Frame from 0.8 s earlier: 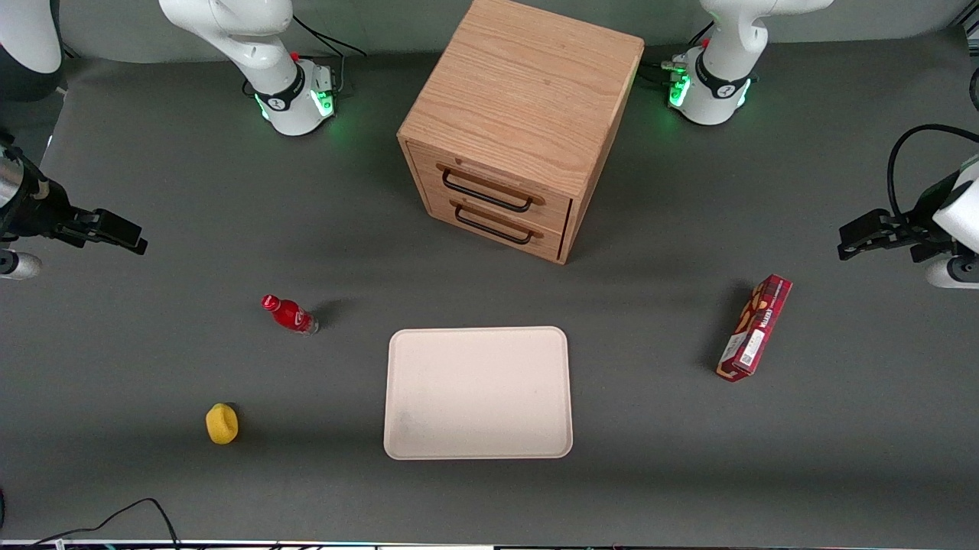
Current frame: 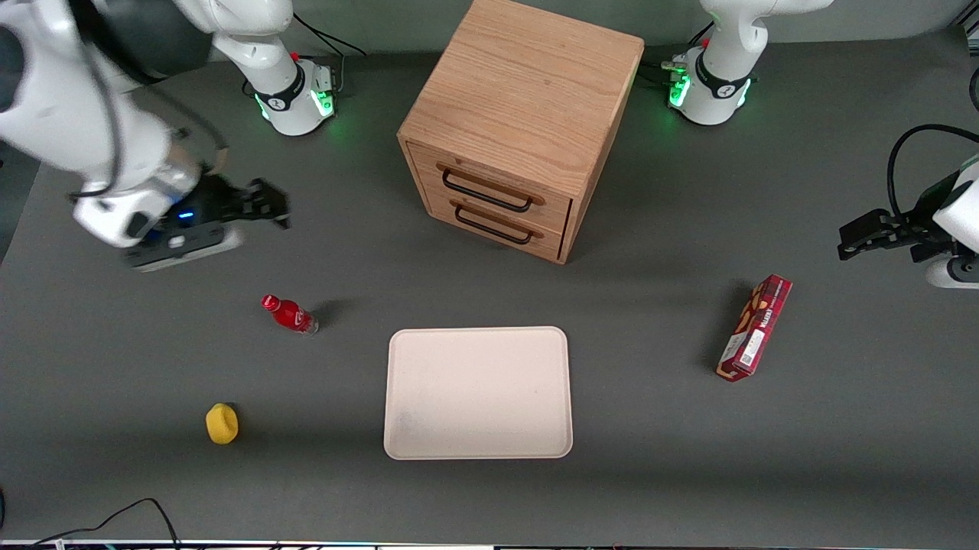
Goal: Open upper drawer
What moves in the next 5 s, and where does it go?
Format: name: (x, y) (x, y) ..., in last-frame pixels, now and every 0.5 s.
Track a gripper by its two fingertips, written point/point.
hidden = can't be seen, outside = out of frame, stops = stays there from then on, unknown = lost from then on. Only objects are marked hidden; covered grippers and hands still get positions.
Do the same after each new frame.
wooden upper drawer with black handle: (517, 130) (517, 130) (517, 130) (517, 130) (517, 130) (517, 130) (517, 131) (506, 154) (494, 176) (487, 192) (483, 200)
gripper: (230, 240)/(285, 224) (371, 228)/(412, 189) (432, 227)/(459, 183) (452, 227)/(478, 183) (463, 234)/(487, 191) (464, 235)/(487, 193) (461, 241)/(483, 199) (433, 273)/(458, 233) (421, 287)/(447, 248) (407, 300)/(435, 261) (397, 309)/(426, 270)

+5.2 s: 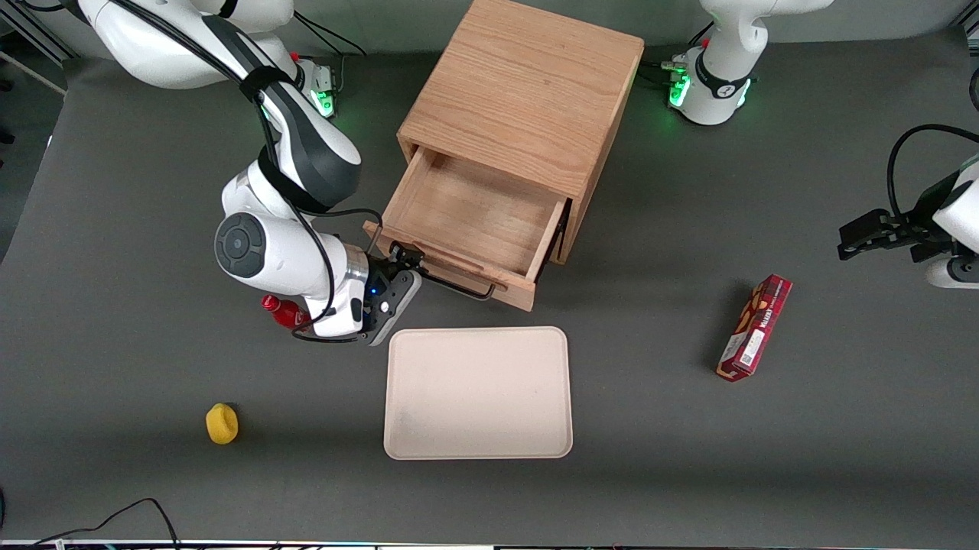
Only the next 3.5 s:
wooden upper drawer with black handle: (482, 205) (476, 217) (470, 229) (466, 237) (463, 243) stops
gripper: (395, 312)/(423, 272) (384, 323)/(413, 283) (371, 334)/(401, 294) (365, 342)/(395, 302) (361, 346)/(391, 305) (361, 343)/(392, 303) (267, 318)/(306, 280) (144, 237)/(198, 235)

